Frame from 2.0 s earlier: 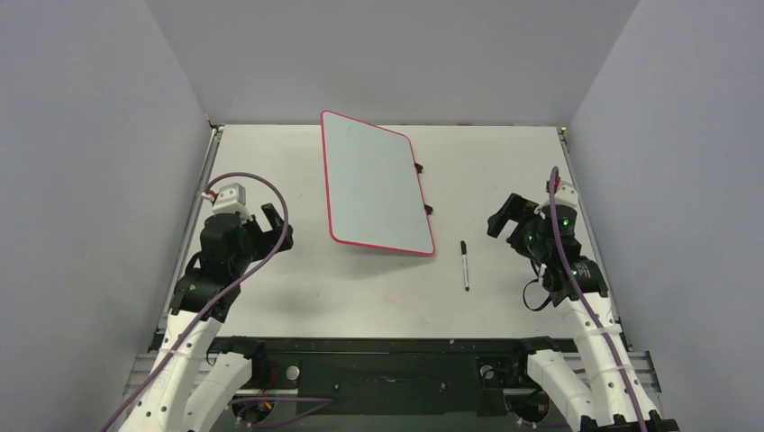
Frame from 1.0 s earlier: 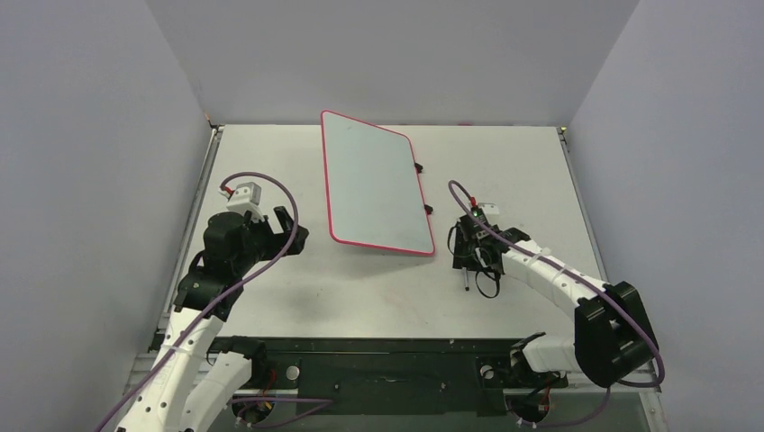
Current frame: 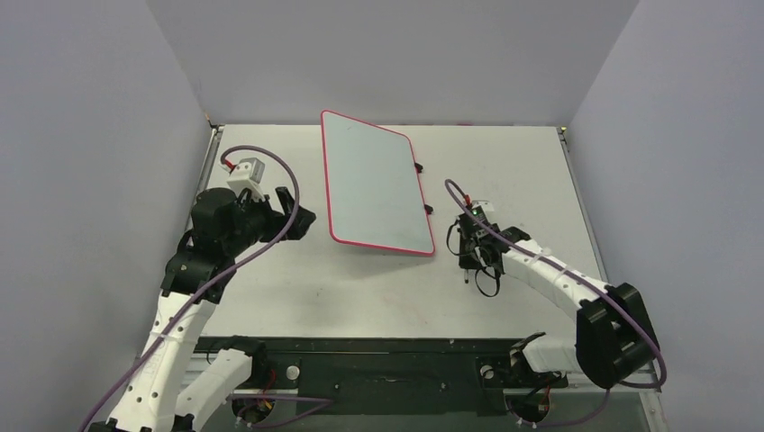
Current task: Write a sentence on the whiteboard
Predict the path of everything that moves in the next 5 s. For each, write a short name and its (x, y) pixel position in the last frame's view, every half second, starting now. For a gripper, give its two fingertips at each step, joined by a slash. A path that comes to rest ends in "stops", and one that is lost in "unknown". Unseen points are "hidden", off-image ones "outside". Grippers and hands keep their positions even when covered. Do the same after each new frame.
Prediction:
white marker pen: (464, 260) (445, 240) (427, 219) (422, 222) (421, 228) (422, 222) (426, 206) (427, 187) (427, 169) (427, 159) (427, 159)
black marker cap: hidden hidden (417, 202) (414, 208) (412, 213) (413, 207) (412, 190) (410, 172) (408, 153) (407, 144) (407, 145)
robot's left gripper: (284, 214)/(313, 214) (326, 196)/(348, 195) (377, 201)/(394, 199) (397, 202)/(411, 200) (407, 206)/(416, 205) (416, 200)/(418, 200) (412, 177)/(414, 176) (411, 143)/(413, 143) (412, 136)/(412, 136) stops
robot's right gripper: (465, 263)/(468, 263) (446, 225)/(449, 224) (429, 232)/(432, 230) (426, 234)/(429, 232) (423, 236)/(426, 233) (418, 236)/(435, 223) (427, 204)/(456, 194) (428, 175)/(435, 169) (429, 165)/(429, 160) (430, 160)/(429, 156) (428, 156)/(427, 154)

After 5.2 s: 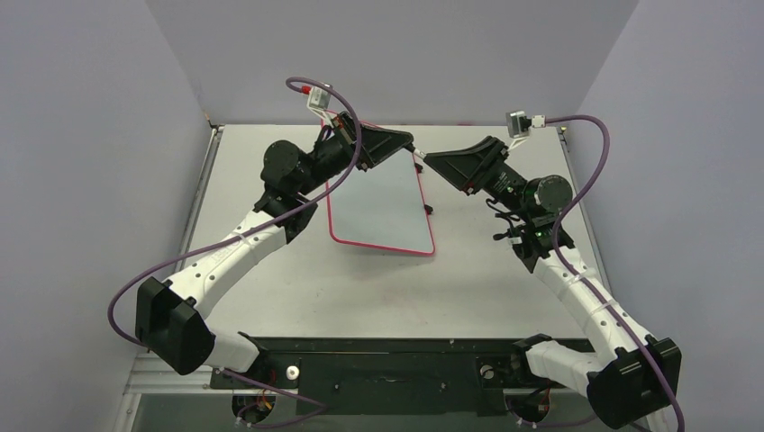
white marker pen: (426, 159) (425, 158) (425, 158) (424, 159) (424, 161) (424, 164) (425, 168) (430, 175) (441, 184) (450, 192) (454, 194)
black marker cap: (407, 146) (406, 145) (406, 145) (405, 146) (405, 147) (391, 143) (350, 131) (305, 165) (281, 247) (277, 275) (276, 275)
robot's left gripper: (410, 134)/(411, 134) (409, 133)/(410, 133) (409, 133)/(410, 133) (408, 133)/(409, 133) (405, 134)/(406, 134) (405, 141)/(405, 141) (352, 110)/(353, 110) (288, 153)/(290, 151) (274, 245)/(276, 242) (273, 275)/(275, 272) (265, 282)/(274, 266)
robot's right gripper: (426, 156)/(426, 155) (423, 157)/(423, 156) (423, 156)/(423, 156) (423, 155)/(423, 155) (423, 156)/(423, 156) (424, 164)/(424, 163) (432, 168)/(432, 167) (433, 176)/(434, 175) (443, 185)/(446, 184) (449, 191)/(452, 191) (453, 194)/(457, 194)

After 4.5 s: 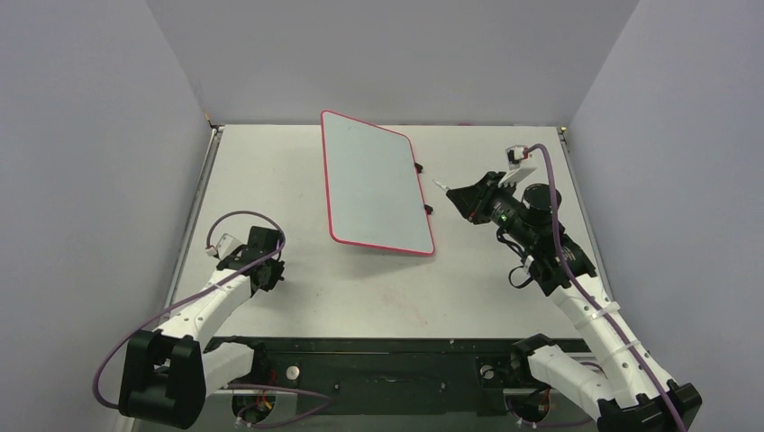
white marker pen: (450, 192) (455, 195) (465, 192) (475, 189) (486, 186) (496, 183) (507, 181) (517, 178) (527, 175) stops
robot's left gripper: (273, 276)/(275, 273) (264, 280)/(273, 264) (260, 199)/(273, 184) (375, 166)/(391, 161) (432, 172)/(443, 170) (431, 193)/(440, 192) (424, 206)/(431, 205) (415, 224)/(419, 223) (402, 251)/(407, 251) (379, 265)/(384, 266) (366, 252)/(385, 254)
robot's right gripper: (449, 192)/(453, 191) (454, 194)/(457, 194) (472, 170)/(476, 170) (519, 160)/(523, 162) (546, 164)/(550, 165) (544, 167)/(548, 168) (539, 169)/(543, 170) (537, 171)/(542, 172) (536, 171)/(540, 173) (529, 174)/(534, 176) (510, 172)/(515, 173)

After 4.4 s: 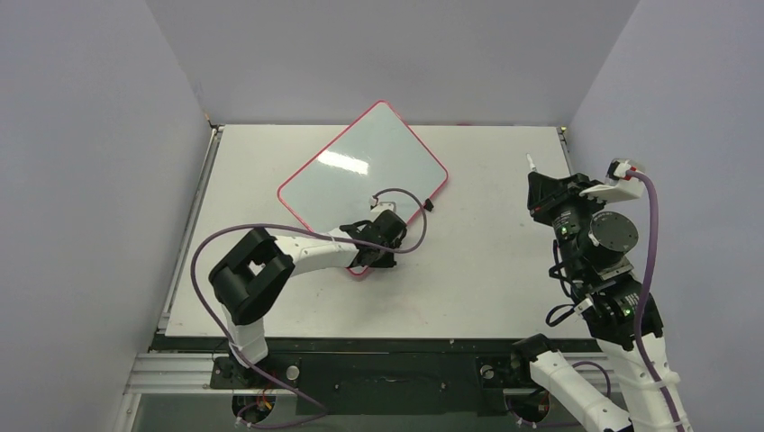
red-framed whiteboard: (364, 189) (367, 189) (369, 190) (372, 190) (375, 191) (377, 191) (380, 192) (383, 192) (385, 193) stops
white marker pen: (535, 173) (533, 174) (532, 175) (530, 176) (529, 177) (527, 178) (525, 178) (524, 179) stops
robot's left gripper: (384, 260)/(389, 261) (370, 256)/(387, 259) (373, 256)/(390, 255) (387, 245)/(407, 240) (390, 236)/(406, 232) (390, 237)/(397, 235) (390, 239)/(394, 237) (377, 250)/(381, 249) (374, 253)/(378, 252) (364, 266)/(375, 263) (359, 269)/(373, 267)
robot's right gripper: (532, 173)/(536, 174) (517, 172)/(521, 174) (509, 171)/(513, 172) (516, 174)/(520, 175) (519, 177)/(523, 178) (522, 180)/(526, 181) (524, 183)/(528, 184) (523, 183)/(527, 184) (517, 182)/(521, 184) stops

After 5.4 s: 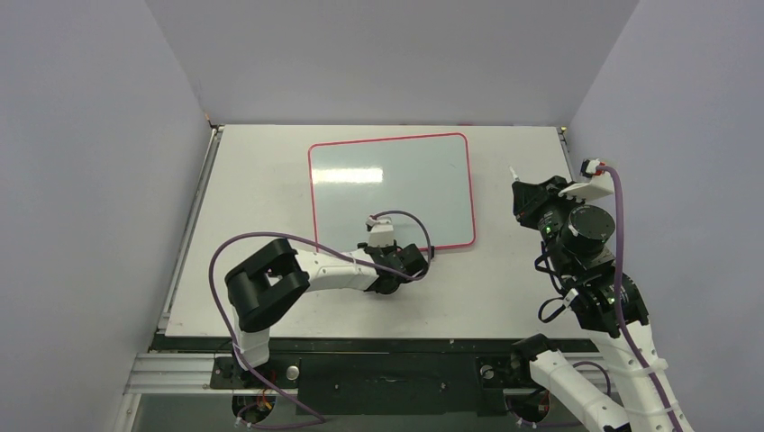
robot's left gripper: (368, 267)/(382, 265) (370, 258)/(378, 257) (372, 258)/(377, 257) (377, 267)/(382, 266) (381, 280)/(394, 277) (372, 265)/(391, 266) (338, 174)/(361, 175) (350, 136)/(364, 136) (359, 141)/(370, 139) (362, 163)/(374, 161) (361, 166)/(373, 165)

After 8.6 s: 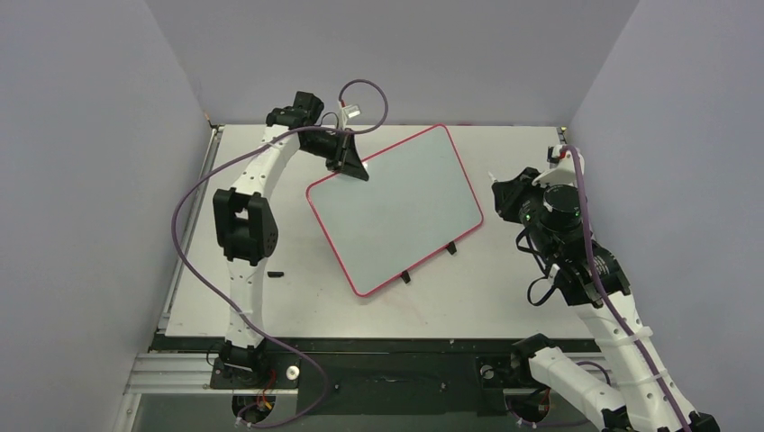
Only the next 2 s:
white marker pen: (498, 186) (489, 190) (458, 197) (411, 214) (378, 220)
robot's right gripper: (495, 185)/(500, 186) (485, 187)/(490, 188) (456, 198)/(461, 198) (410, 215)/(414, 213) (357, 222)/(361, 219)

